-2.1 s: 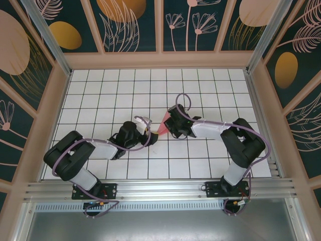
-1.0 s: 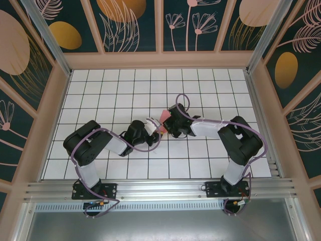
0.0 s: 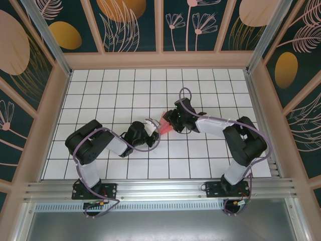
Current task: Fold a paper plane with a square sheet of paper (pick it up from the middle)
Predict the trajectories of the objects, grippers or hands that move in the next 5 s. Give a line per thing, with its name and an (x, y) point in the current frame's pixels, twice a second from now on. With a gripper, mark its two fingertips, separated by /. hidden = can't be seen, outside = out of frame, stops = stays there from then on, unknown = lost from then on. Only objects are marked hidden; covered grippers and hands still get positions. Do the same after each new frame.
robot's left gripper: (159, 131)/(160, 132) (159, 130)/(160, 131) (159, 130)/(160, 131) (160, 130)/(162, 132) (160, 127)/(163, 128) (160, 129)/(163, 130) (162, 129)/(163, 129) (164, 127)/(165, 127) (163, 129)/(164, 129) (163, 129)/(165, 129) (160, 131)/(163, 131)

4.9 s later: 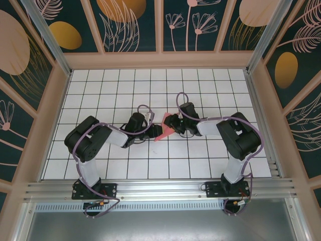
robot's left gripper: (161, 131)/(163, 130) (158, 133)/(160, 133) (158, 134)/(159, 134) (152, 126)/(156, 125) (157, 128)/(161, 127) (160, 129)/(162, 129) (159, 129)/(160, 129) (159, 130)/(160, 130) (158, 128)/(160, 128) (155, 126)/(157, 125) (156, 128)/(159, 127)

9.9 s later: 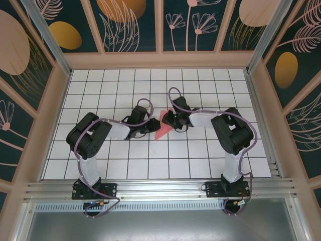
robot's right gripper: (165, 123)/(169, 125) (165, 121)/(169, 123) (167, 115)/(169, 116) (164, 123)/(165, 123) (164, 123)/(165, 124) (165, 123)/(166, 123) (165, 122)/(166, 123) (165, 122)/(166, 122) (165, 121)/(166, 121) (166, 121)/(171, 123) (166, 122)/(171, 124)

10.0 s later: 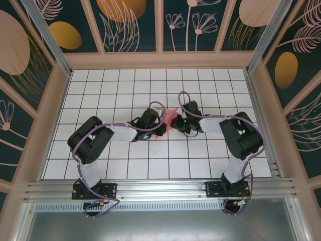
robot's left gripper: (164, 127)/(165, 127) (164, 126)/(165, 126) (163, 126)/(164, 126) (163, 127)/(164, 127) (163, 127)/(165, 127) (161, 128)/(164, 128) (159, 130)/(160, 130) (159, 130)/(159, 130) (160, 130)/(160, 130) (159, 130)/(162, 129) (153, 127)/(156, 126)
robot's right gripper: (171, 125)/(174, 127) (171, 125)/(174, 126) (169, 121)/(172, 122) (165, 117)/(169, 120) (164, 119)/(170, 122) stops

